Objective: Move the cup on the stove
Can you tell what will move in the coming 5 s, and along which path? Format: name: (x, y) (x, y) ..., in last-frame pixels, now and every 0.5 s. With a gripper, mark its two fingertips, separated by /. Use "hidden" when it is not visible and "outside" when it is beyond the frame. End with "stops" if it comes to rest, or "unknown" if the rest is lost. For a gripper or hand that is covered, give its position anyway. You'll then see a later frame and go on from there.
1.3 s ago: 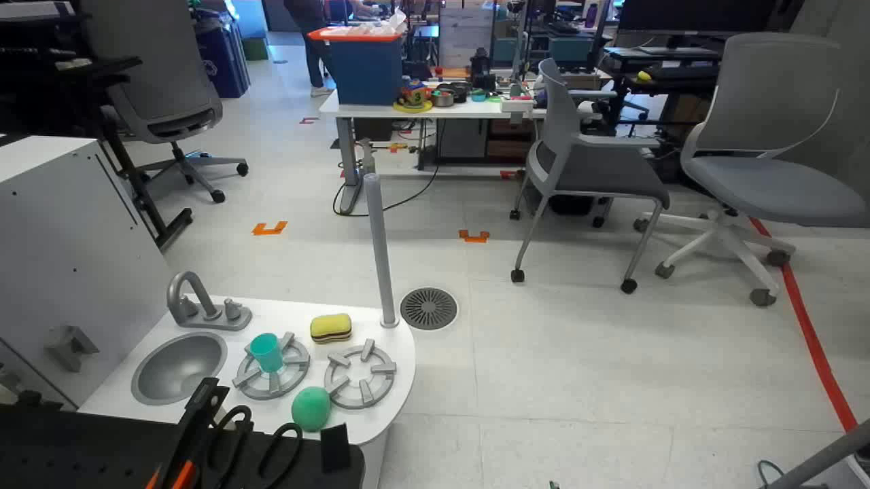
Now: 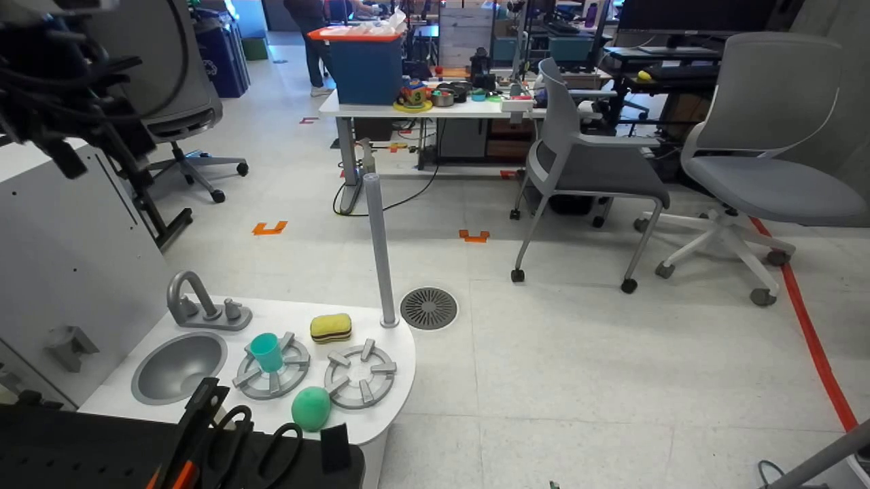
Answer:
teal plastic cup: (266, 353) (266, 353) (266, 353) (266, 353) (266, 353) (266, 350) (264, 348) (250, 344) (255, 311) (283, 302) (293, 302)
gripper: (143, 184)/(81, 174) (240, 276)/(194, 265) (258, 321)/(217, 311) (259, 340)/(219, 331) (261, 346)/(227, 338) (255, 343)/(245, 340) (259, 335)/(257, 334) (239, 334)/(238, 334) (250, 294)/(250, 294) (280, 291)/(279, 291) (286, 292)/(285, 292)

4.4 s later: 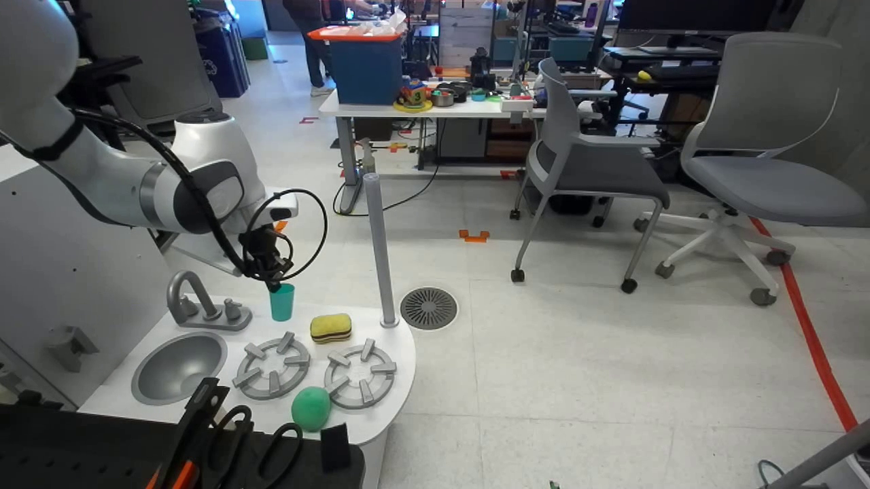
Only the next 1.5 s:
teal plastic cup: (281, 302) (292, 303) (298, 295) (289, 301)
gripper: (276, 291)/(275, 290) (286, 292)/(285, 292) (290, 287)/(287, 286) (293, 307)/(273, 302)

